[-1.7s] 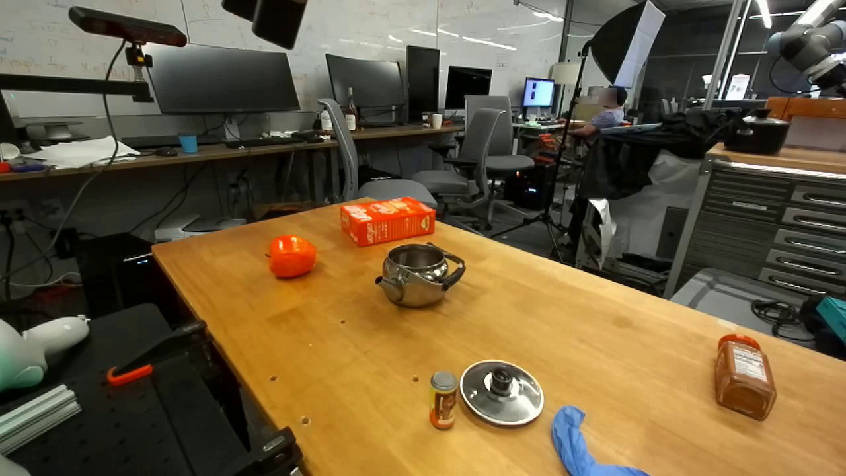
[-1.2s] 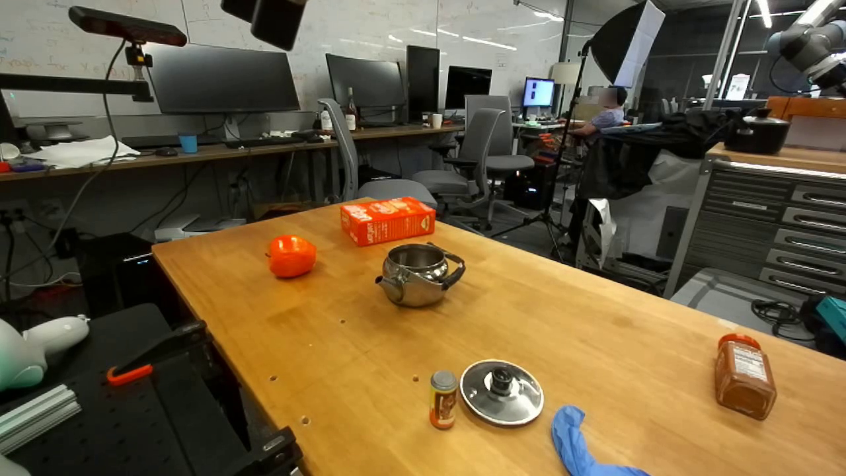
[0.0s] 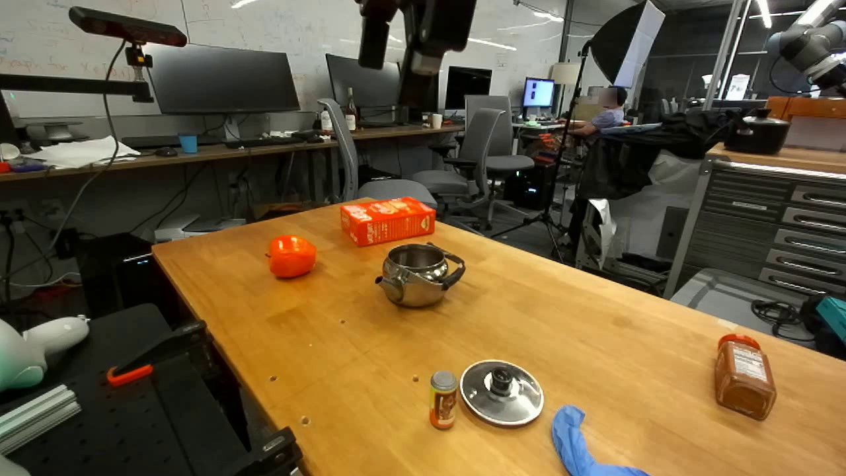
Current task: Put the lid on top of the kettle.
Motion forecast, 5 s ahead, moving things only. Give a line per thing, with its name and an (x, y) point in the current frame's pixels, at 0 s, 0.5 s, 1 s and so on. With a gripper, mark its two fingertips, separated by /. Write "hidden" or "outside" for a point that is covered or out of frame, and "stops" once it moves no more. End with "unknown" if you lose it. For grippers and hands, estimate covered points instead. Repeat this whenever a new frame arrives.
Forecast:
gripper: (410, 105)/(371, 71) (469, 147)/(430, 112) (500, 200)/(463, 161) (505, 246)/(470, 203) (509, 270)/(478, 226) (516, 296)/(486, 251) (523, 318)/(491, 272) (519, 343)/(488, 294) (518, 357)/(486, 305) (528, 367)/(494, 314) (522, 384)/(489, 328)

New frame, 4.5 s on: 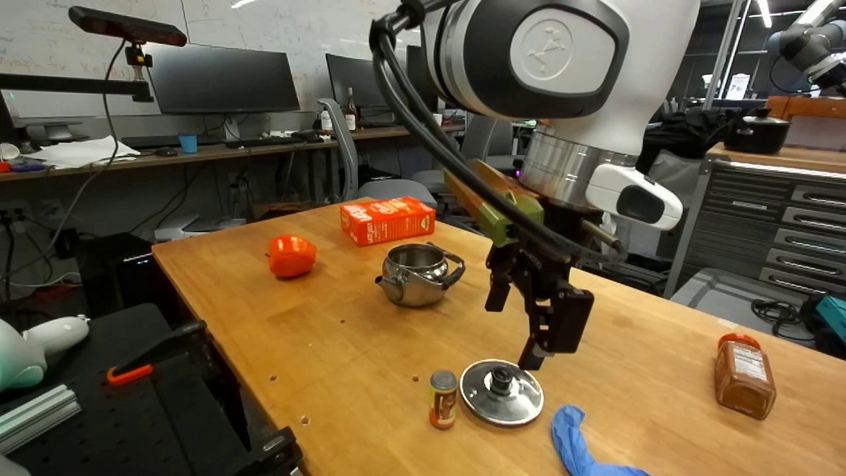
round steel lid with black knob: (501, 391) (501, 391) (501, 391) (501, 391) (501, 391) (501, 392) (499, 392) (489, 387) (488, 370) (494, 338) (492, 300)
gripper: (527, 368)/(493, 315) (522, 385)/(488, 329) (509, 397)/(478, 339) (512, 398)/(481, 341) (524, 403)/(491, 345) (515, 407)/(492, 364) (504, 397)/(494, 378) (493, 390)/(484, 372) (489, 374)/(482, 356) (497, 343)/(489, 326) (497, 302)/(488, 286)

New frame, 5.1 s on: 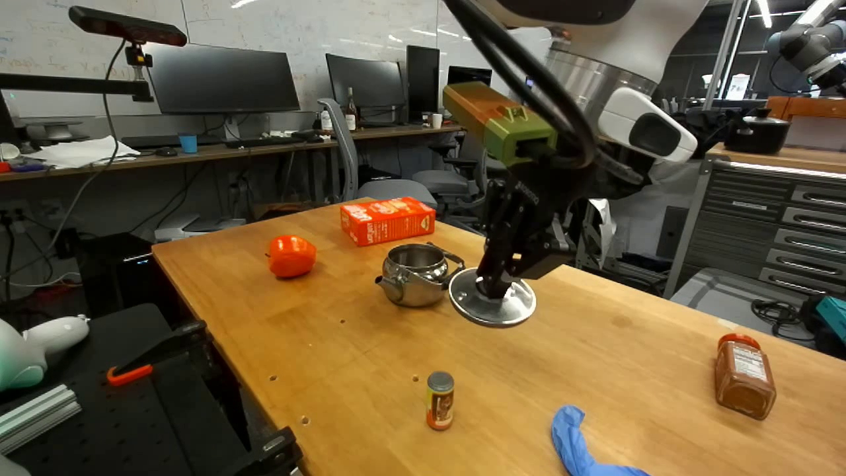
round steel lid with black knob: (492, 295) (463, 263) (443, 239) (429, 221) (420, 209) (414, 204) (414, 205) (418, 217) (419, 224) (416, 229) (417, 236)
gripper: (495, 297)/(485, 281) (467, 263)/(458, 250) (443, 237)/(434, 225) (431, 219)/(422, 209) (423, 208)/(415, 199) (413, 198)/(406, 190) (415, 203)/(408, 194) (420, 218)/(414, 210) (418, 222)/(414, 214) (415, 226)/(411, 218) (418, 235)/(415, 227)

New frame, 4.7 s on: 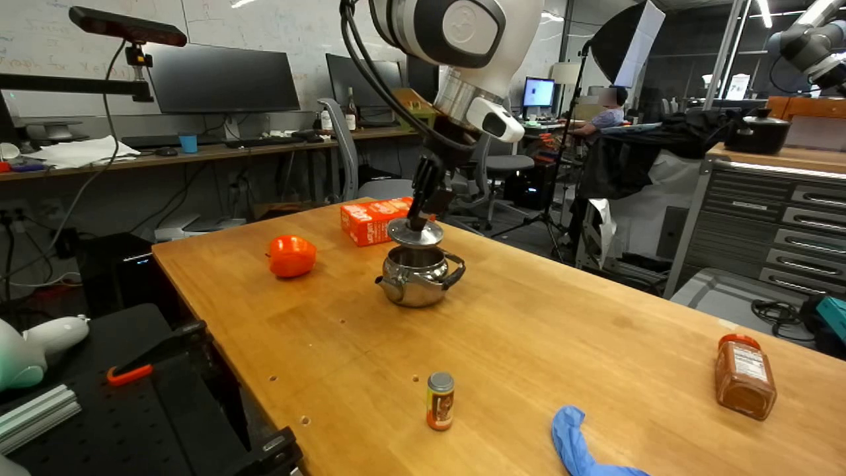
round steel lid with black knob: (415, 231) (418, 240) (420, 246) stops
gripper: (416, 229)/(413, 221) (419, 240)/(416, 232) (421, 245)/(419, 237) stops

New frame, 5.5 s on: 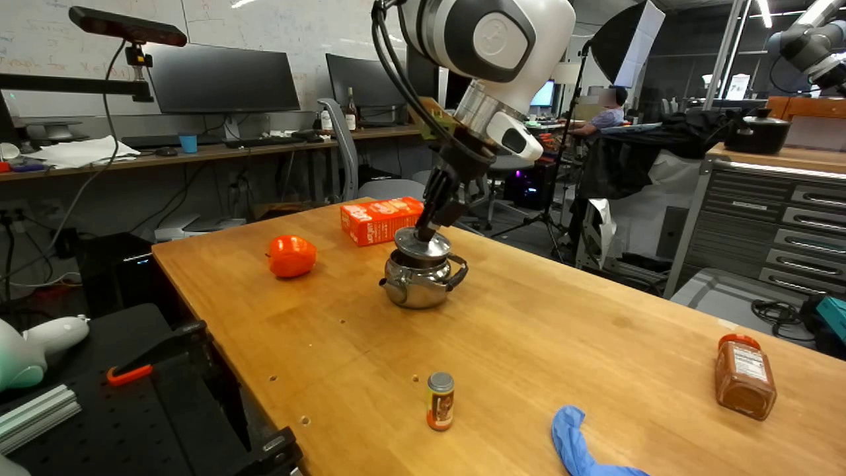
round steel lid with black knob: (422, 242) (419, 239) (417, 243) (415, 247) (415, 250) (418, 249) (422, 253) (429, 257) (439, 257) (453, 258) (457, 259)
steel kettle with black handle: (420, 278) (420, 278) (420, 278) (420, 278) (420, 278) (420, 278) (424, 278) (431, 281) (440, 282) (453, 283) (458, 284)
gripper: (424, 240)/(421, 232) (420, 239)/(417, 230) (418, 242)/(414, 234) (416, 246)/(413, 238) (416, 249)/(413, 241) (417, 249)/(414, 240) (423, 252)/(420, 243) (427, 256)/(424, 247) (439, 256)/(436, 247) (455, 258)/(452, 249) (457, 258)/(454, 249)

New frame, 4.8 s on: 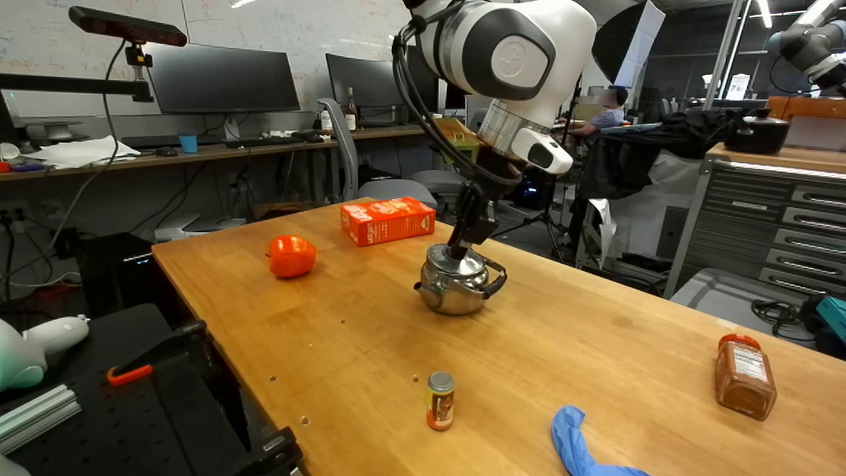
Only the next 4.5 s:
gripper: (457, 258)/(453, 249) (458, 258)/(455, 249) (458, 255)/(454, 246) (459, 256)/(455, 248) (463, 259)/(459, 250) (466, 266)/(457, 248) (469, 261)/(454, 234) (472, 221)/(449, 195) (481, 197)/(438, 176) (489, 184)/(424, 172)

